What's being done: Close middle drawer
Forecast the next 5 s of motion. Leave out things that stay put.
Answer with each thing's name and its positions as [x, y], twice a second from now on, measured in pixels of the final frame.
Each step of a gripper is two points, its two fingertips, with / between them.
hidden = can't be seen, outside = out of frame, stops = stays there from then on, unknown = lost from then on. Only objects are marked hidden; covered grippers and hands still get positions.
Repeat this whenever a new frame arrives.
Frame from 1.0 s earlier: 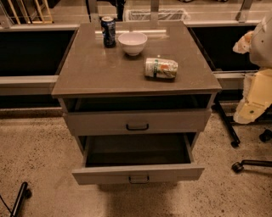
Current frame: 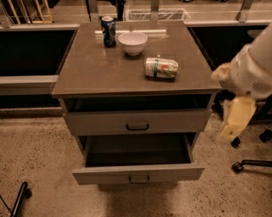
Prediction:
gray drawer with black handle: [138, 158] [138, 158] [138, 158] [138, 158] [138, 158] [138, 158] [138, 158] [138, 158] [138, 158] [138, 156] [138, 152]
robot gripper: [212, 77]/[220, 140] [199, 119]/[212, 180] [196, 132]/[210, 193] [187, 137]/[199, 196] [164, 147]/[170, 199] [159, 150]/[163, 200] [156, 157]/[158, 200] [155, 168]/[156, 196] [156, 182]/[156, 188] [158, 178]/[157, 191] [162, 168]/[158, 193]

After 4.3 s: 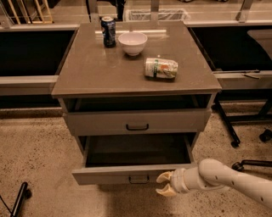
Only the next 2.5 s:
gray drawer with black handle: [138, 158] [138, 153] [137, 149] [137, 146] stops
robot gripper: [157, 181]/[156, 190] [161, 171]/[158, 192] [165, 161]/[159, 194] [166, 156]/[159, 193] [158, 162]/[155, 181] [158, 152]/[155, 181]

